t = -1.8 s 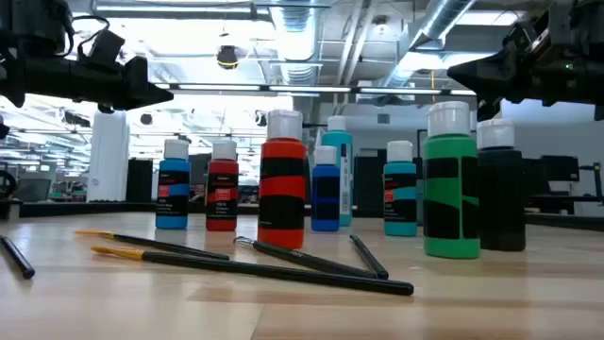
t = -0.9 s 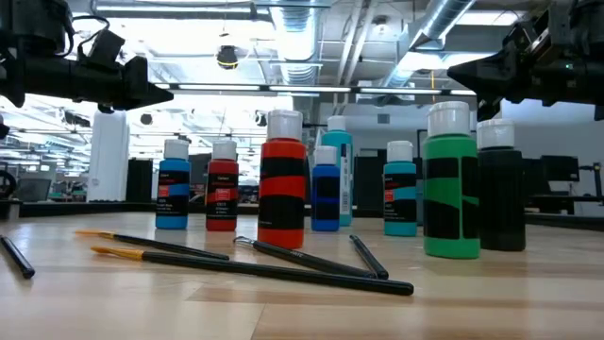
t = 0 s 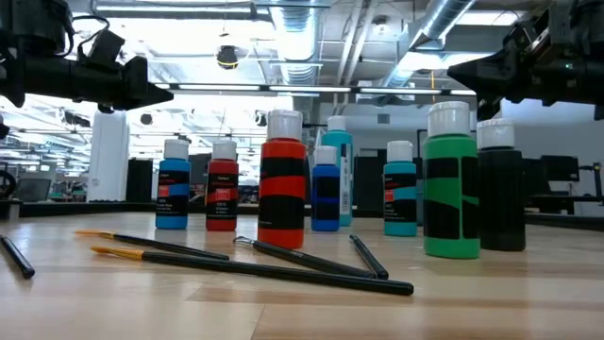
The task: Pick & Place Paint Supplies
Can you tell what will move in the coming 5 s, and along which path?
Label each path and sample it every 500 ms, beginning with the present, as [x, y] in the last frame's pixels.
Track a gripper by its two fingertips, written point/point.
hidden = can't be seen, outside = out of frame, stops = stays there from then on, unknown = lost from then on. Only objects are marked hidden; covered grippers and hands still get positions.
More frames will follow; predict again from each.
right gripper: [447, 70]/[448, 74] [446, 45]/[448, 49] [440, 40]/[442, 51] [467, 75]/[466, 89] [520, 102]/[516, 106] outside [356, 83]/[361, 92] [339, 96]/[347, 105] [327, 115]/[343, 121] [328, 126]/[346, 128] [327, 127]/[344, 127]

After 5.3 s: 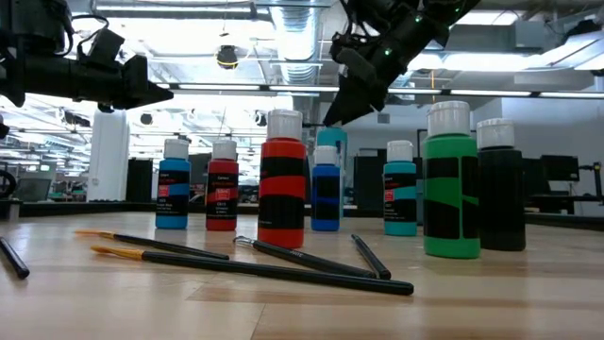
tall turquoise paint bottle: [330, 167] [373, 122] [394, 136] [409, 164] [414, 177] stops
right gripper: [325, 125]/[342, 125] [371, 85]/[386, 86] [390, 99]/[404, 100] [402, 127]/[416, 128] [405, 140]/[421, 140] [402, 140]/[420, 140] [394, 122]/[411, 126] [353, 67]/[361, 81] [277, 69]/[285, 84] [223, 99]/[232, 114] [208, 125]/[217, 138]

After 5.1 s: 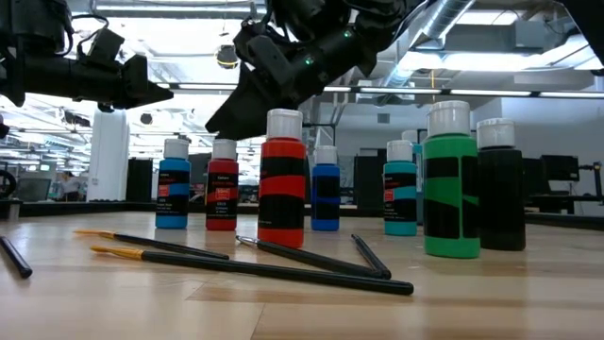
small dark red paint bottle: [223, 186] [223, 186] [226, 186] [227, 186] [228, 185] [259, 118] [379, 114] hidden hidden hidden hidden
right gripper: [207, 129]/[216, 142] [210, 139]/[223, 150] [204, 158]/[223, 163] [205, 157]/[224, 162] [207, 157]/[226, 161] [240, 88]/[252, 94] [364, 90]/[376, 94] [427, 128]/[438, 131] [439, 148]/[450, 149] [437, 161]/[448, 162] [431, 168]/[443, 170]

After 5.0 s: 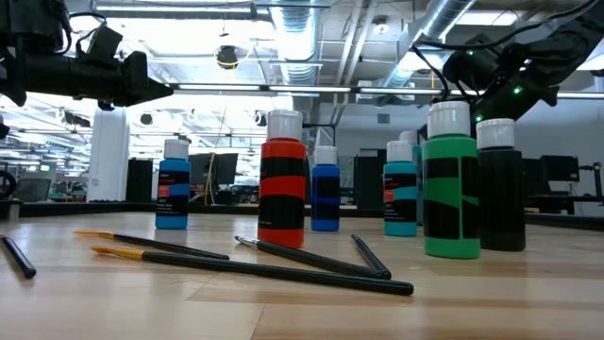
right gripper: [431, 168]/[443, 170] [430, 169]/[446, 171] [434, 156]/[451, 159] [411, 137]/[425, 143] [369, 120]/[379, 129] [327, 103]/[332, 115] [319, 139]/[323, 145] [325, 150]/[330, 152] [314, 145]/[326, 145] [314, 150]/[327, 149] [317, 159]/[329, 158]

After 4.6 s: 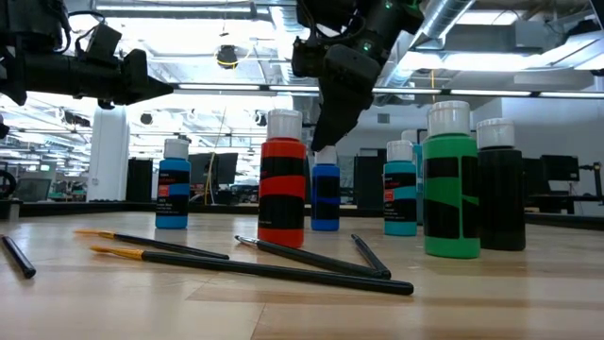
small dark blue paint bottle: [326, 189] [326, 189] [342, 164] [396, 130] hidden hidden hidden hidden hidden hidden hidden
right gripper: [313, 151]/[327, 150] [318, 161]/[329, 160] [336, 138]/[346, 137] [390, 105]/[400, 105] [460, 127]/[468, 126] [469, 150]/[478, 149] [466, 162]/[476, 161] [465, 163]/[475, 162] [464, 166]/[476, 165] [461, 170]/[478, 169] [458, 146]/[474, 148]

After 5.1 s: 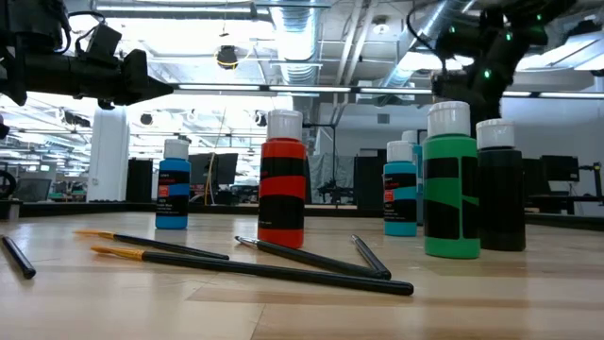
right gripper: [458, 140]/[473, 142] [411, 91]/[415, 107] [389, 81]/[384, 112] [398, 130]/[386, 142] [404, 161]/[390, 156] [401, 160]/[387, 159] [397, 153]/[384, 159] [396, 151]/[383, 159] [397, 154]/[386, 160] [396, 156]/[385, 161] [395, 160]/[384, 164]

